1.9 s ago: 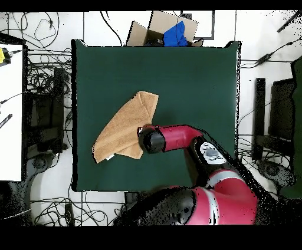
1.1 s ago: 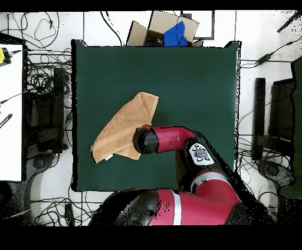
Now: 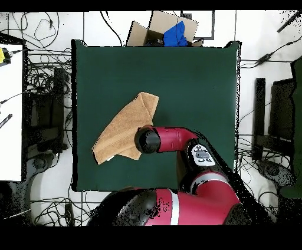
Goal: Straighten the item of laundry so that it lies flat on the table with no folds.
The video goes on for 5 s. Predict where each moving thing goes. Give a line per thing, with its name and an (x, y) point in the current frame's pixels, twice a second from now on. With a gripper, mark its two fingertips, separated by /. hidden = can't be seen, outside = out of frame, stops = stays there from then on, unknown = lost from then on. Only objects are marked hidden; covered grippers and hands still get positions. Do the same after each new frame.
tan towel: (127, 129) (125, 128) (124, 127) (124, 127) (123, 126) (123, 125) (122, 123) (121, 121) (121, 120) (120, 119) (117, 118)
gripper: (149, 130)/(149, 130) (144, 129)/(144, 129) (138, 126)/(138, 126) (134, 123)/(134, 123) (132, 121)/(132, 121) (125, 117)/(125, 117) (119, 106)/(119, 106) (115, 96)/(115, 96) (111, 91)/(111, 91) (104, 88)/(104, 88) (99, 85)/(99, 85)

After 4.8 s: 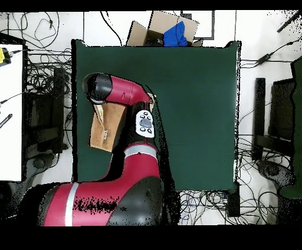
gripper: (102, 87)/(102, 87) (99, 84)/(99, 84) (99, 84)/(99, 84) (101, 88)/(101, 88) (101, 88)/(108, 91) (101, 88)/(110, 91) (101, 88)/(109, 91) (98, 83)/(107, 87) (96, 74)/(105, 78) (106, 68)/(115, 73) (129, 69)/(138, 75)

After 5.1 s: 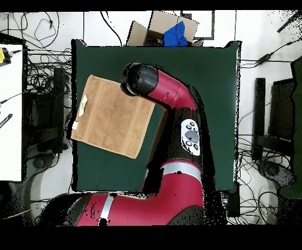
gripper: (135, 74)/(143, 80) (136, 81)/(144, 86) (137, 85)/(146, 90) (139, 86)/(148, 91) (140, 83)/(149, 88) (140, 83)/(148, 88) (140, 83)/(148, 88) (140, 83)/(148, 88) (139, 83)/(148, 89) (138, 84)/(147, 89) (139, 86)/(148, 91)

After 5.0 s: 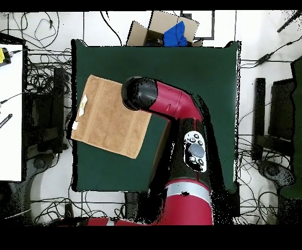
gripper: (139, 86)/(148, 91) (140, 87)/(149, 92) (140, 89)/(149, 93) (139, 90)/(148, 94) (137, 91)/(147, 95) (137, 96)/(146, 100) (137, 98)/(146, 102) (139, 101)/(147, 104) (139, 101)/(148, 105) (138, 102)/(147, 105) (134, 104)/(144, 107)

